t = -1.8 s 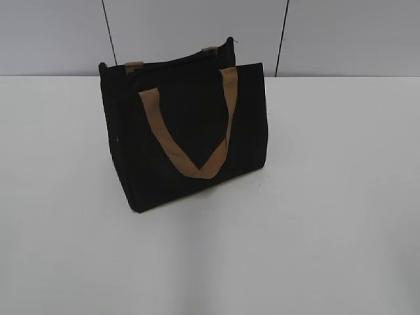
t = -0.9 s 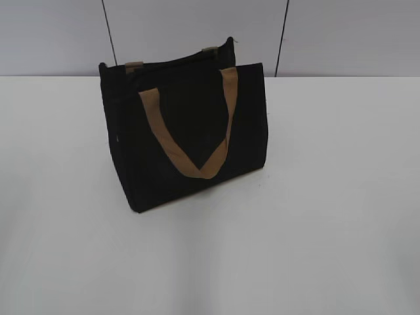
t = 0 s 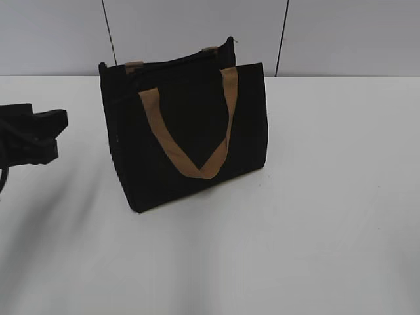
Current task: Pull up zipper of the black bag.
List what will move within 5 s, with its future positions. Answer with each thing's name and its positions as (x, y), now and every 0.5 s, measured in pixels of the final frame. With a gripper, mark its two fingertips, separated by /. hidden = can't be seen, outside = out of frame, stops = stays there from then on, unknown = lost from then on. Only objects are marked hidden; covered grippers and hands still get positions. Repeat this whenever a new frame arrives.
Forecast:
metal zipper pull with ring: (117, 138) (117, 138) (117, 138) hidden hidden hidden (76, 75) (74, 64) (88, 63) (99, 69) (97, 69)
robot's left gripper: (30, 110)/(60, 116) (85, 142)/(109, 148) (94, 148)/(114, 154) (111, 152)/(127, 159) (122, 145)/(135, 151) (131, 148)/(133, 149) (108, 115)/(109, 116) (68, 69)/(70, 70) (60, 51)/(61, 52) (59, 44)/(61, 45) (59, 44)/(60, 44)
robot's right gripper: outside outside outside outside outside outside outside outside outside outside (397, 154)/outside

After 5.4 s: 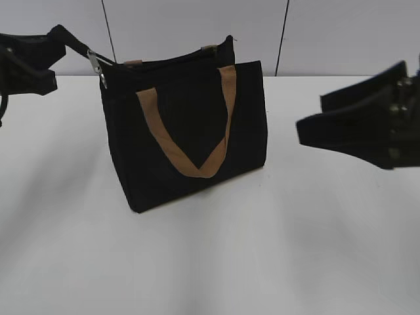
metal zipper pull with ring: (98, 69) (99, 69) (98, 69) (97, 68) (97, 66) (95, 64) (104, 65) (156, 62) (212, 51) (224, 54) (224, 63)
robot's left gripper: (58, 43)/(60, 44) (58, 44)/(60, 44) (58, 44)/(60, 44) (58, 44)/(60, 44) (58, 43)/(60, 44) (54, 70)/(56, 71) (51, 85)/(52, 86) (46, 101)/(48, 102) (45, 103)/(47, 103) (40, 103)/(50, 106) (16, 127)/(51, 132)
robot's right gripper: (299, 130)/(318, 105) (161, 100)/(179, 77) (101, 95)/(121, 74) (97, 93)/(113, 81) (99, 78)/(110, 73) (102, 74)/(102, 74) (110, 73)/(110, 73) (169, 62)/(169, 62) (235, 46)/(235, 46) (228, 54)/(237, 50) (249, 75)/(273, 66)

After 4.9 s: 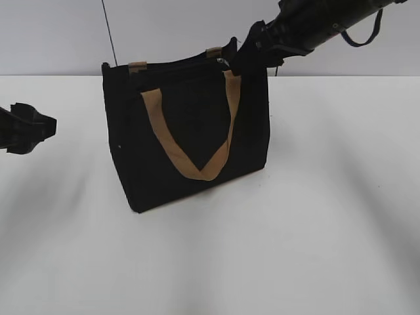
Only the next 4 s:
robot's left gripper: (21, 121)/(55, 126) outside/(3, 153) outside outside stops
robot's right gripper: (236, 70)/(258, 61) (282, 102)/(309, 95) (324, 164)/(355, 155) outside outside stops

